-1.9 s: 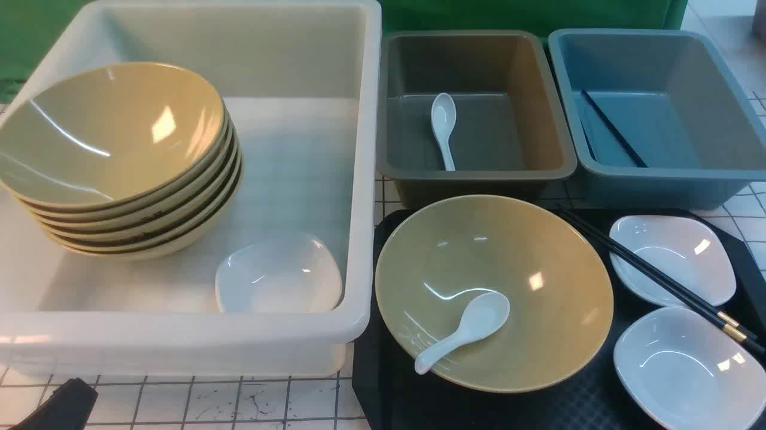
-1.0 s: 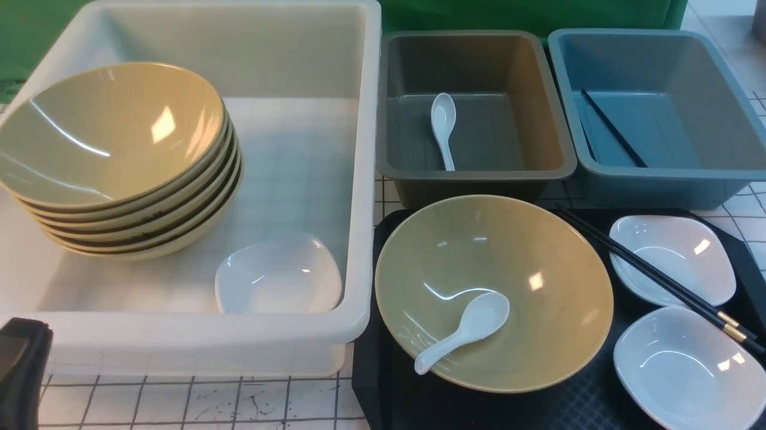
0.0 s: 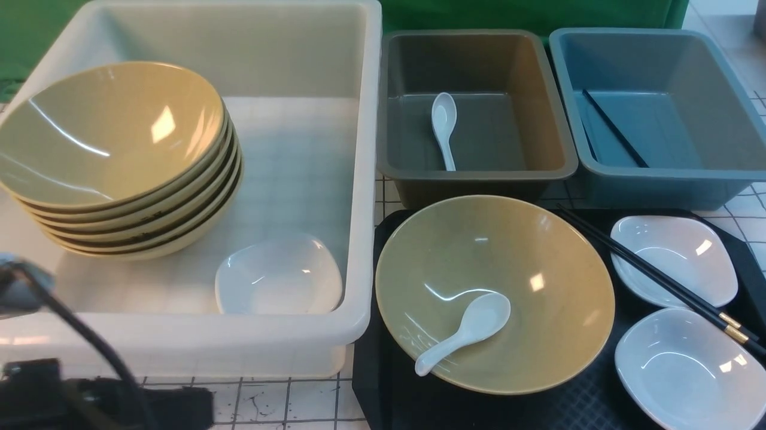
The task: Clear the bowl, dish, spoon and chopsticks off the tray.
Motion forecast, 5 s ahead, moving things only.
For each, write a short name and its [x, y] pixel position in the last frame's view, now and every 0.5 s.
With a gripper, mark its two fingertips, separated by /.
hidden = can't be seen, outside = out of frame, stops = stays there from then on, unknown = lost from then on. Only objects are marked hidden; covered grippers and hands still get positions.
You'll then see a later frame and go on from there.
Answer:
black chopsticks: [666, 282] [666, 282] [666, 282] [666, 282] [669, 280] [673, 279] [675, 270] [685, 247] [691, 178] [663, 67] [610, 129]
robot's left gripper: [194, 410]/[194, 410] [267, 323]/[267, 323] [278, 313]/[278, 313] [278, 260]/[278, 260] [280, 269]/[280, 269] [281, 272]/[281, 272] [282, 273]/[282, 274] [281, 271]/[281, 271] [249, 131]/[249, 131] [238, 68]/[238, 68] [235, 74]/[235, 74]
robot's right gripper: outside [705, 352]/[717, 344] [698, 252]/[708, 243] [645, 256]/[669, 228] [637, 253]/[661, 227] [659, 258]/[684, 234] [667, 266]/[676, 255] [706, 260]/[712, 254] [691, 153]/[699, 148] [647, 50]/[655, 50] [621, 80]/[651, 80]

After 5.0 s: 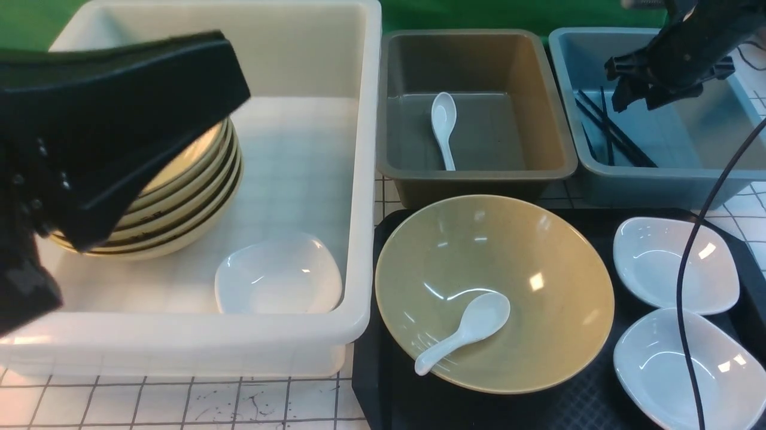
small white dish: [692, 371] [692, 371] [692, 371] [692, 371] [674, 330] [630, 227] [352, 165] [294, 204] [274, 235] [275, 253] [273, 260]
robot's left gripper: [235, 74]/[235, 74] [276, 262]/[276, 262] [277, 282]/[277, 282] [283, 281]/[283, 281] [278, 282]/[278, 282] [244, 244]/[244, 244] [6, 264]/[6, 264] outside stops
robot's right gripper: [621, 80]/[651, 80] [664, 45]/[676, 43] [646, 382]/[672, 354] [618, 404]/[650, 361] [650, 400]/[660, 386] [700, 314]/[704, 310] [329, 173]/[330, 166] [245, 235]/[244, 229] [266, 232]/[266, 227] [266, 245]/[265, 240] [262, 252]/[261, 247]

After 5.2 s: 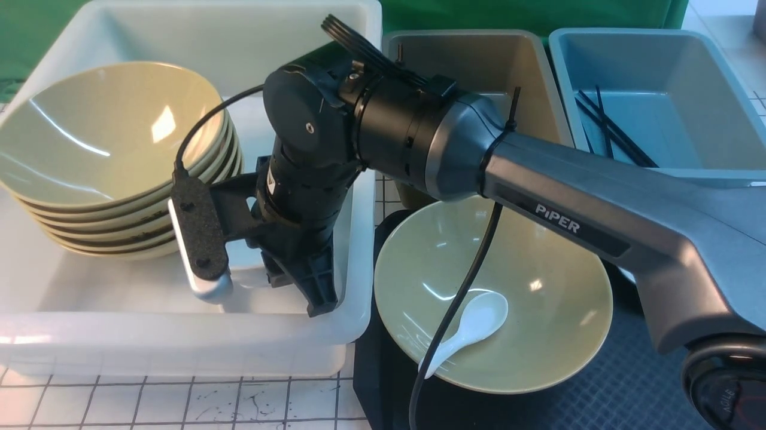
small white dish: [273, 260] [275, 274] stops
small white dish: [671, 253] [671, 253] [671, 253] [671, 253] [671, 253] [671, 252] [675, 262] [648, 284] [408, 165] [279, 204] [283, 231]
robot's left gripper: outside outside [3, 306]/[4, 306] [92, 312]/[92, 312] [155, 275]/[155, 275] [157, 282]/[157, 282] [156, 291]/[156, 291] [153, 323]/[153, 323] [3, 265]/[3, 265] outside outside
robot's right gripper: [263, 252]/[261, 245] [268, 262]/[260, 221] [243, 155]/[252, 109] [579, 166]/[583, 161] [638, 280]/[670, 246] [616, 281]/[646, 248] [620, 263]/[628, 250] [635, 289]/[638, 285] [316, 152]/[316, 145] [266, 210]/[265, 204] [271, 234]/[271, 229]

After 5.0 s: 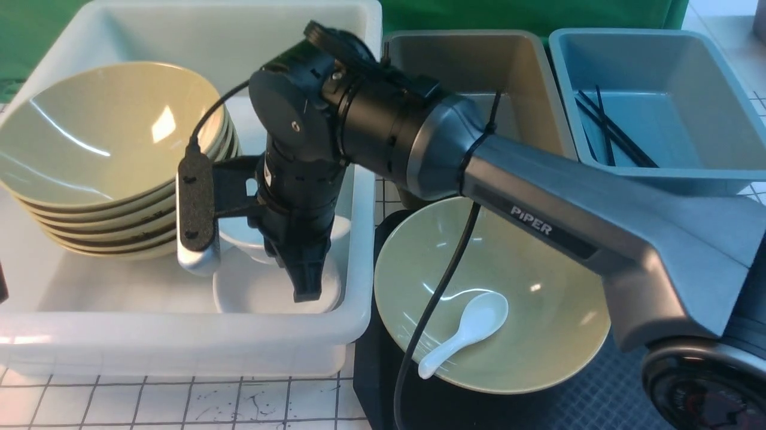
small white dish: [283, 231] [270, 251] [270, 260] [270, 268] [269, 277] stops
white soup spoon: [467, 332] [467, 332] [467, 332] [467, 332] [467, 332] [467, 332] [463, 329] [475, 281] [522, 86] [467, 65] [459, 124]
robot's left gripper: outside outside [5, 258]/[5, 258] [218, 286]/[219, 286] [419, 329]/[419, 329] [477, 328]/[492, 336] [440, 339]/[477, 365] [452, 328]/[458, 334] [515, 100]/[523, 102] [465, 87]/[473, 87] [431, 81]/[473, 80]
robot's right gripper: [271, 234]/[271, 229] [267, 247]/[268, 225] [234, 150]/[259, 94] [591, 199]/[594, 196] outside outside outside outside outside outside outside

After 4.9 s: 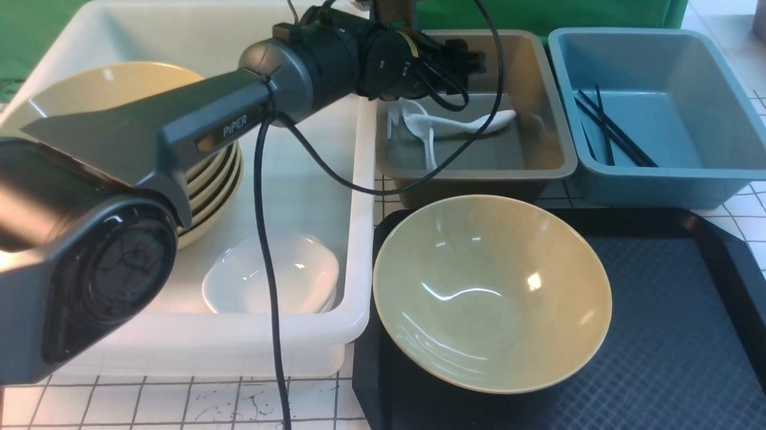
large tan bowl: [492, 294] [492, 294] [492, 294] [492, 294] [483, 309] [324, 166] [133, 93] [68, 103] [88, 117] [105, 127] [105, 127]
robot's left gripper: [432, 79]/[470, 80] [449, 63]/[453, 62] [546, 351]/[549, 353] [529, 349]/[569, 402] [552, 350]/[553, 353] [635, 218]/[638, 220] [192, 64]/[194, 66] [157, 104]/[159, 105] [169, 107]/[196, 128] [151, 36]/[211, 40] [122, 257]/[122, 257]
robot's right gripper: outside outside outside outside outside outside outside outside outside outside [700, 371]/[708, 359]

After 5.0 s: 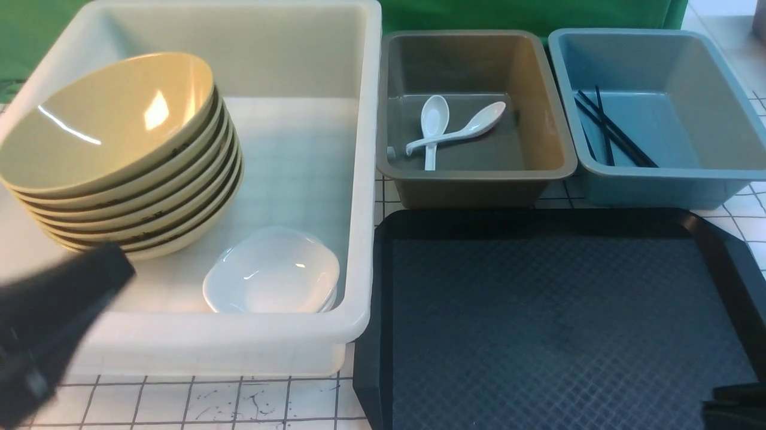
robot's left gripper: [122, 257]/[122, 257] [166, 329]/[166, 329] [189, 381]/[189, 381] [192, 401]/[192, 401] [192, 403]/[192, 403] [192, 403]/[192, 403] [87, 344]/[87, 344] [80, 391]/[80, 391] stops
robot's right gripper: [700, 371]/[708, 359] [680, 376]/[689, 364] [730, 296]/[738, 290] outside outside stops

